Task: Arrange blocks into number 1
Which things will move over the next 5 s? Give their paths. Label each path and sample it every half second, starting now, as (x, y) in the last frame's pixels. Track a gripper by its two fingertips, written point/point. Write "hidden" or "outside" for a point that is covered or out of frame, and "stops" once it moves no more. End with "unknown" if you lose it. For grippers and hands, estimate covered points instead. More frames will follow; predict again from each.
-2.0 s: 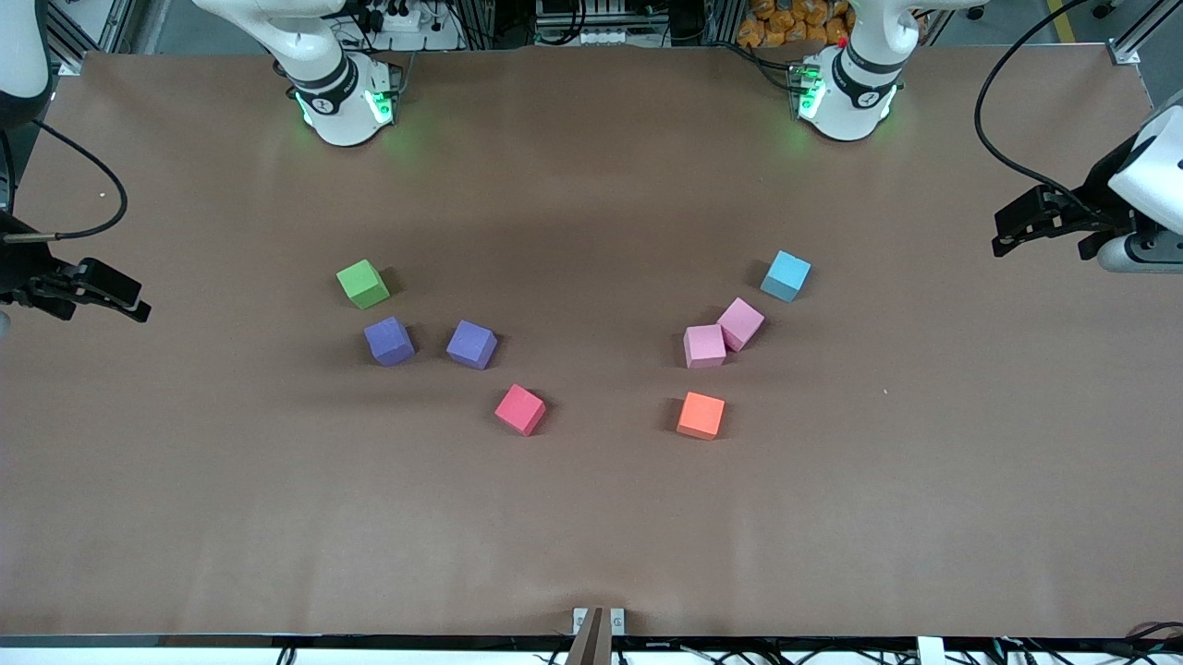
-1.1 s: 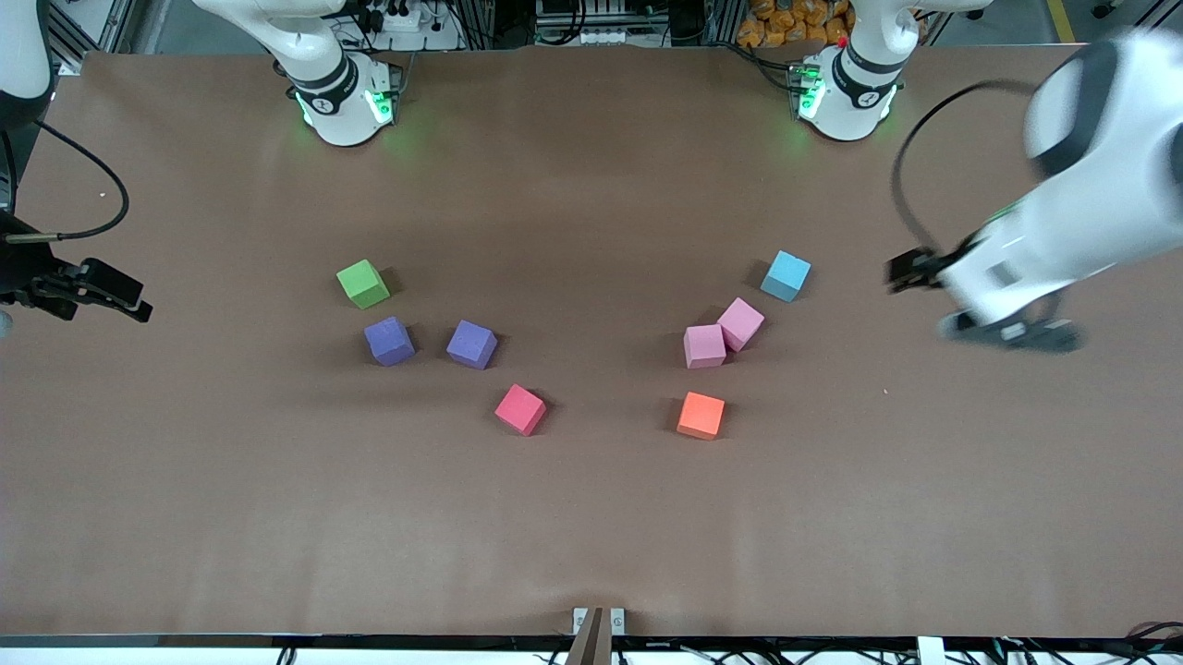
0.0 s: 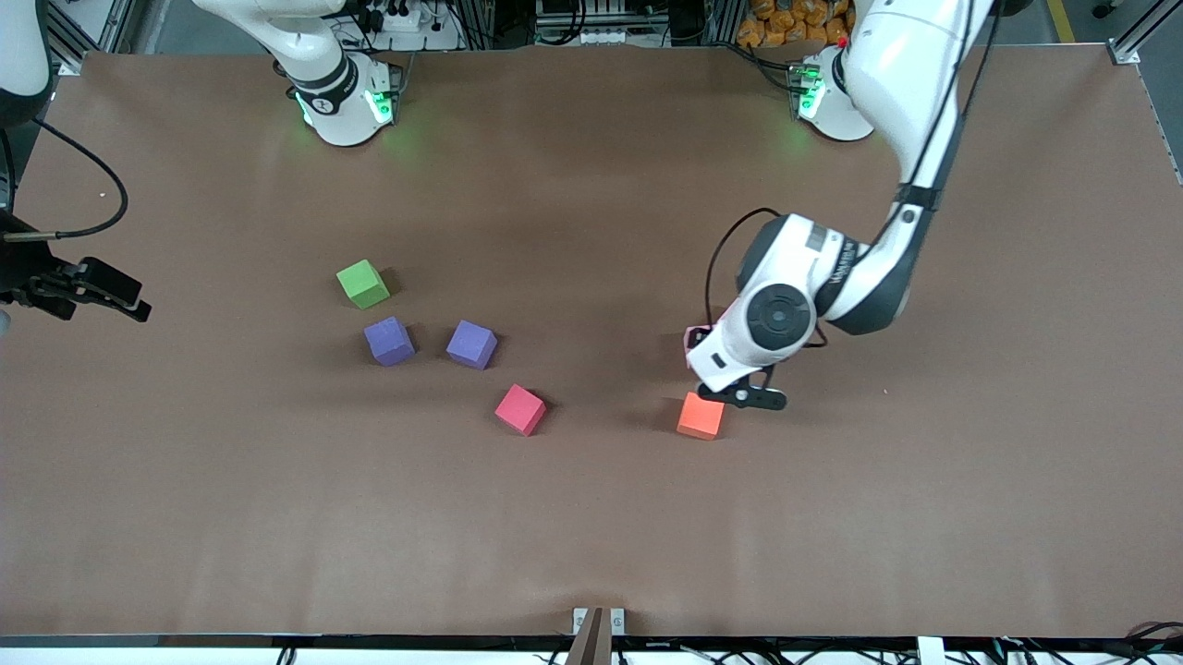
pink block: (704, 345) hidden hidden hidden hidden hidden (655, 303) (604, 232) (591, 177) (597, 161) (595, 159)
robot's left gripper: (707, 348)/(759, 355) (682, 355)/(732, 351) (684, 357)/(733, 352) (679, 354)/(727, 349) (676, 349)/(714, 345) (673, 342)/(703, 340) (608, 286)/(637, 282) (576, 211)/(603, 208) (575, 172)/(602, 170) (584, 158)/(609, 156) (581, 160)/(606, 159)
robot's right gripper: (75, 313)/(145, 315) (54, 285)/(125, 288) (149, 299)/(216, 299) (280, 323)/(339, 328) (384, 333)/(436, 348) (423, 336)/(469, 355) (435, 340)/(480, 359) (442, 342)/(487, 358) (445, 341)/(486, 353) stops

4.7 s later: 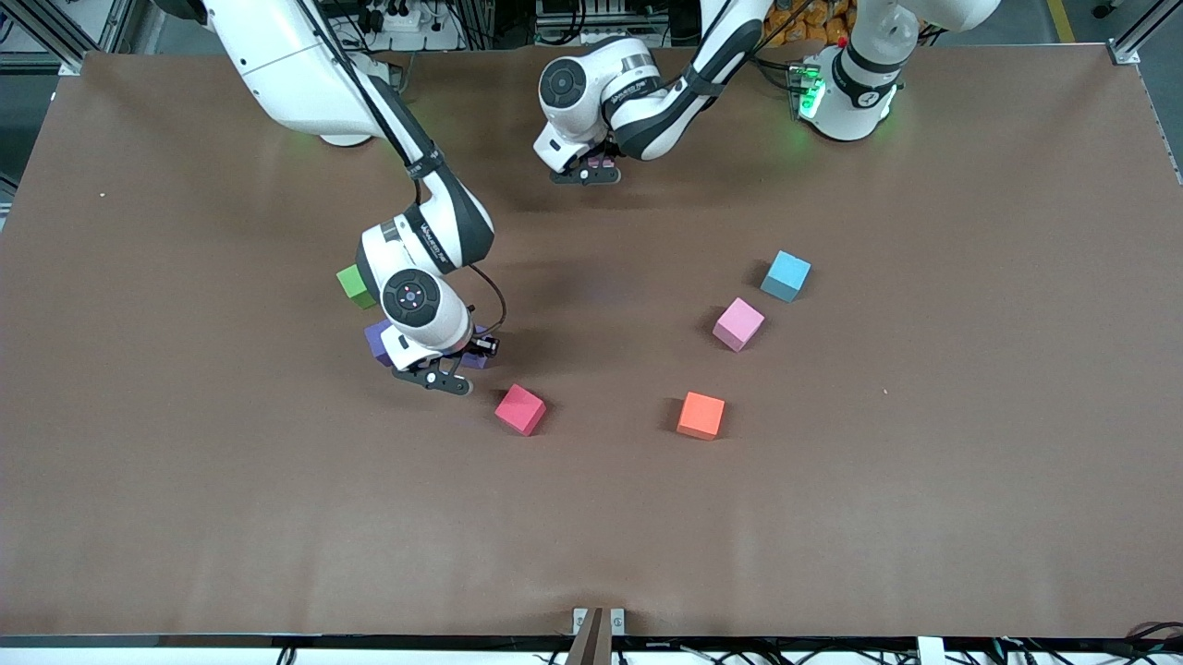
purple block: (471, 344) (471, 345) (472, 345) (481, 343) (528, 322) hidden hidden hidden hidden hidden hidden
robot's left gripper: (583, 159)/(609, 158) (580, 160)/(607, 159) (570, 159)/(613, 157) (588, 233)/(638, 224) (651, 329)/(702, 324) (671, 379)/(723, 386) (683, 407)/(734, 421) (670, 409)/(719, 423) (671, 409)/(721, 423) stops
robot's right gripper: (453, 344)/(480, 351) (452, 344)/(480, 352) (453, 344)/(482, 351) (459, 342)/(488, 349) (513, 305)/(543, 308) (567, 255)/(596, 253) (574, 231)/(601, 230) (579, 215)/(606, 217) (581, 207)/(607, 208) (580, 201)/(605, 202) (583, 199)/(608, 199)

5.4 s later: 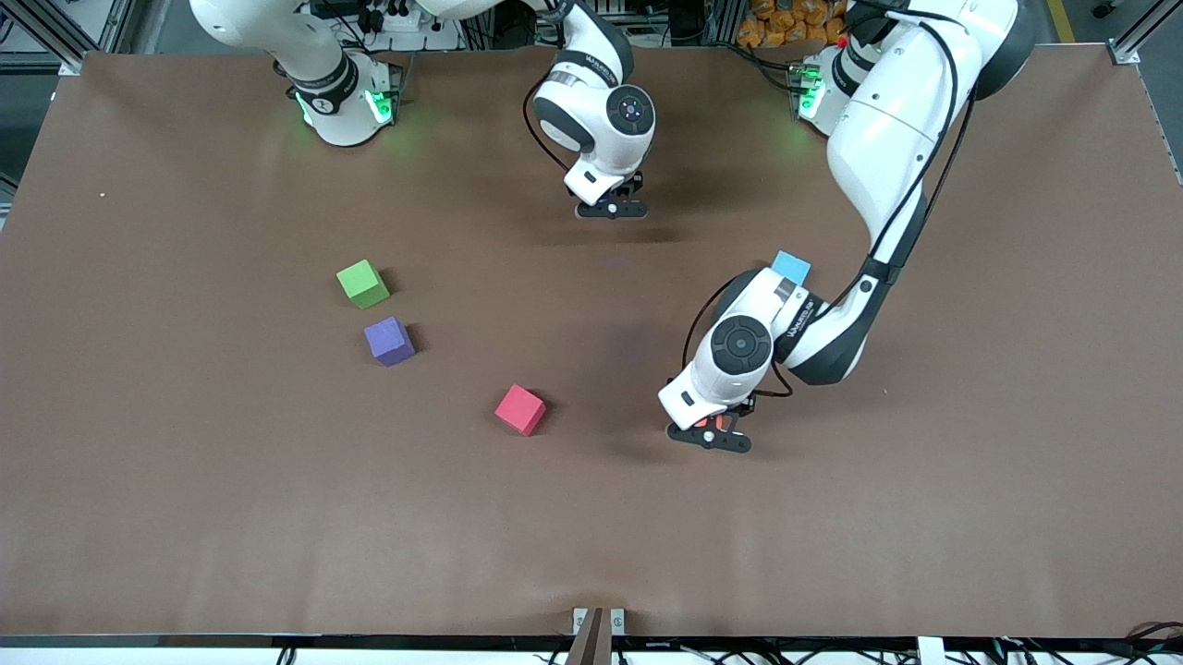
orange block: (708, 414) (700, 399) (688, 381) (675, 363) (652, 323) (621, 265) (601, 223) stops
robot's left gripper: (685, 406)/(719, 412) (671, 393)/(705, 393) (642, 366)/(676, 363) (648, 361)/(681, 358) (617, 307)/(650, 304) (585, 245)/(616, 242) (582, 216)/(612, 213) stops
robot's right gripper: (584, 197)/(609, 197) (584, 195)/(609, 195) (578, 191)/(613, 192) (564, 189)/(611, 194) (503, 238)/(556, 249) (413, 309)/(467, 323) (446, 365)/(496, 378) (479, 390)/(524, 411) (496, 394)/(539, 417) (494, 399)/(534, 424) (501, 410)/(527, 426)

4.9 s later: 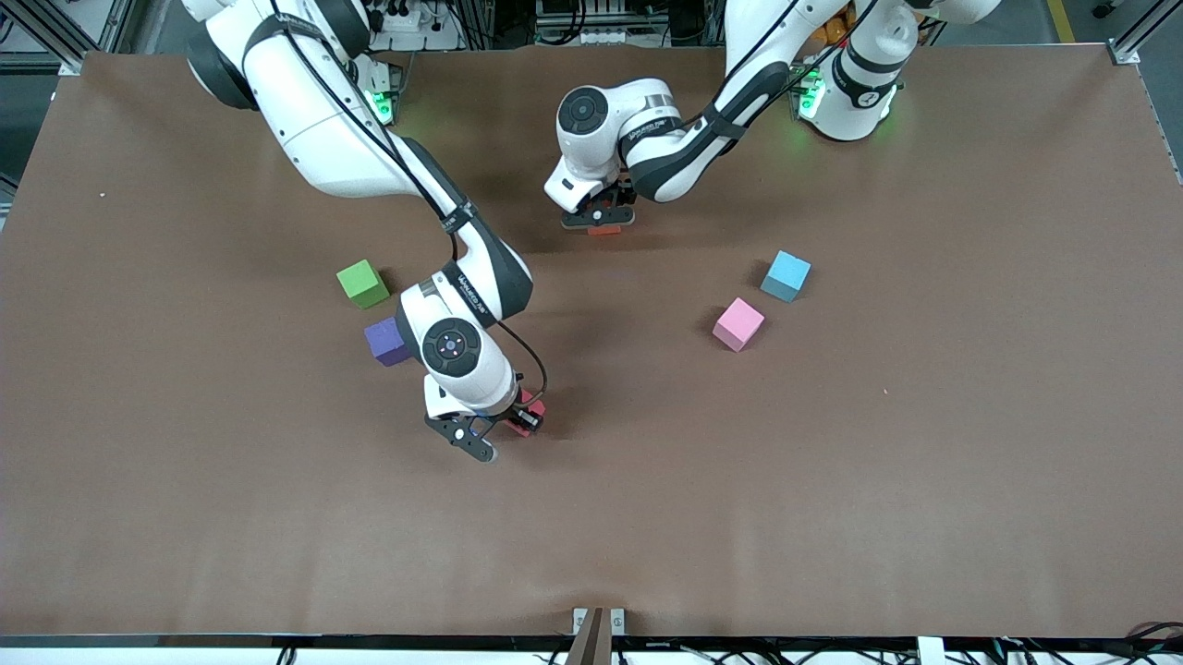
red block: (519, 410) (514, 412) (515, 408) (532, 382) (561, 357) (597, 319) (597, 296) hidden hidden hidden hidden
robot's left gripper: (586, 210)/(615, 208) (582, 207)/(614, 205) (564, 212)/(609, 209) (597, 256)/(645, 246) (684, 312)/(732, 297) (729, 335)/(777, 320) (719, 330)/(770, 333) (701, 302)/(747, 320) (717, 310)/(761, 333) stops
robot's right gripper: (501, 408)/(527, 425) (491, 410)/(519, 424) (492, 408)/(521, 421) (508, 385)/(538, 395) (540, 353)/(572, 359) (571, 315)/(603, 316) (572, 302)/(603, 300) (572, 291)/(602, 290) (578, 281)/(608, 280) (577, 276)/(606, 275) (579, 266)/(609, 265)

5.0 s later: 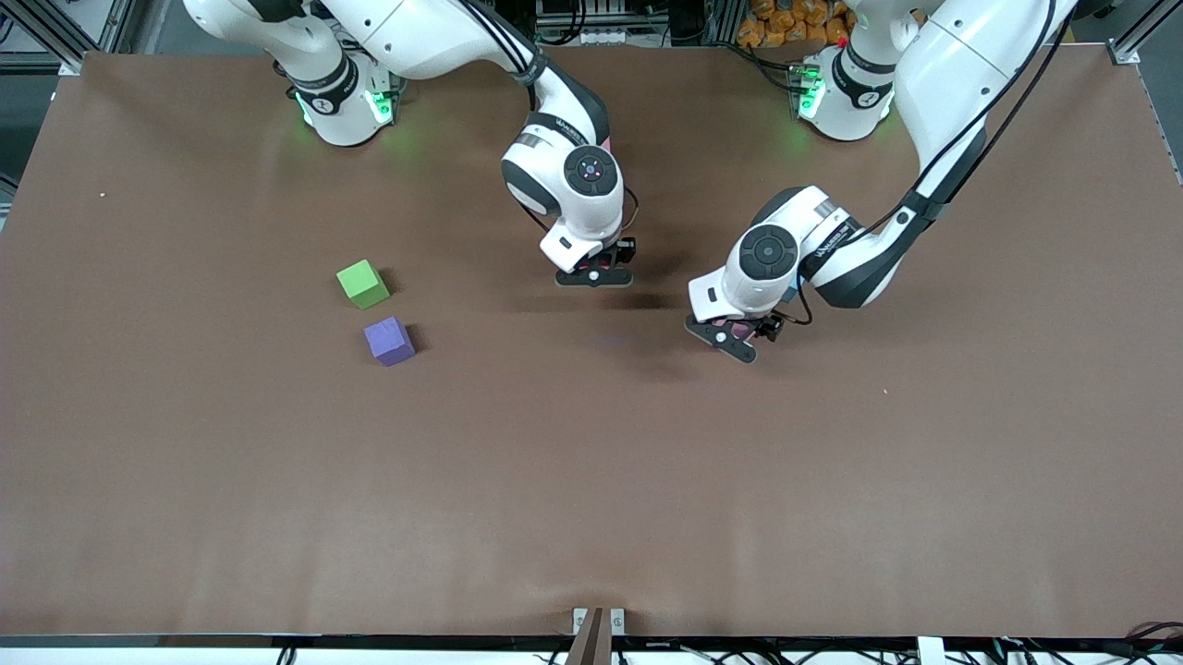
pink block: (739, 323) (739, 323) (740, 327) (722, 327) (717, 324) (693, 313) (655, 297) (618, 280) (611, 277) (606, 274) (601, 275)
robot's left gripper: (714, 309)/(756, 333) (721, 315)/(748, 329) (710, 328)/(741, 332) (687, 330)/(716, 330) (683, 327)/(712, 328) (679, 325)/(708, 325) (637, 308)/(665, 307) (593, 285)/(620, 283) (588, 281)/(615, 279) (584, 276)/(611, 275) (571, 268)/(616, 266)
robot's right gripper: (579, 266)/(609, 266) (578, 260)/(607, 259) (579, 257)/(608, 257) (580, 254)/(609, 253) (580, 252)/(611, 252) (570, 249)/(616, 251) (534, 239)/(587, 240) (434, 210)/(500, 211) (264, 276)/(335, 281) (128, 295)/(200, 304) (42, 253)/(121, 264)

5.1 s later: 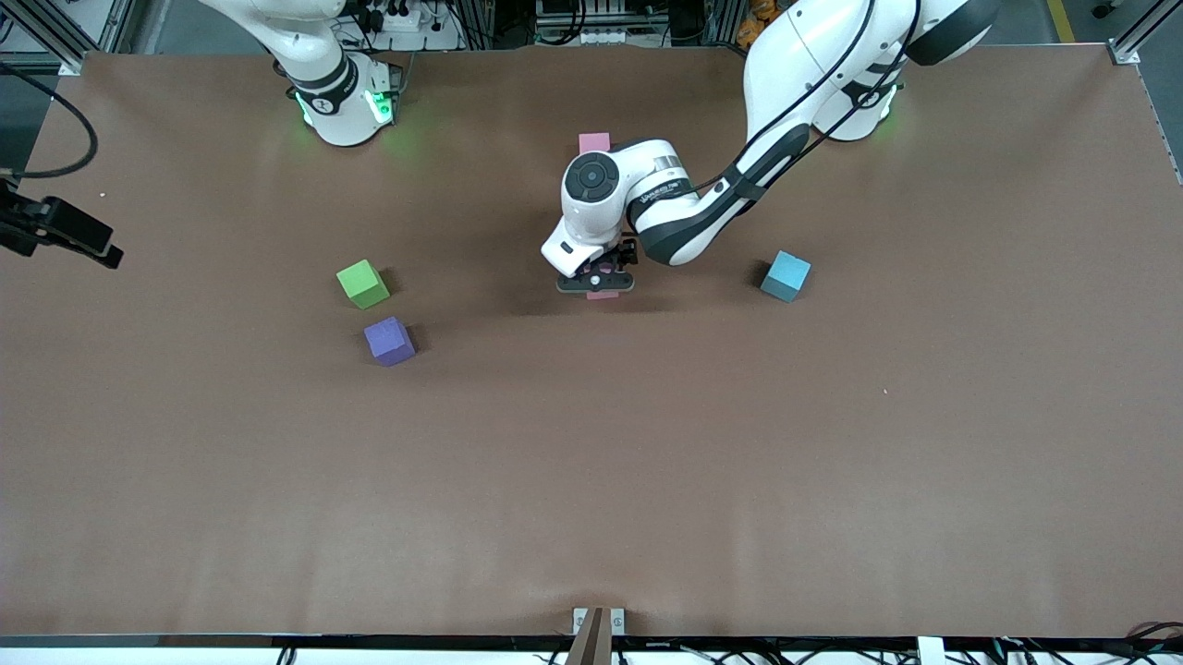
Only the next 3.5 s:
robot's left gripper: (571, 268)/(617, 267) (583, 288)/(632, 283) (668, 334)/(723, 324) (738, 358)/(794, 345) (774, 324)/(833, 316) (848, 302)/(914, 300) (931, 235)/(1010, 233) (962, 214)/(1044, 214)
robot's right gripper: (39, 249)/(117, 260) (29, 232)/(102, 244) (37, 228)/(110, 240) (53, 232)/(126, 242) (78, 236)/(148, 246) (90, 244)/(157, 255) stops

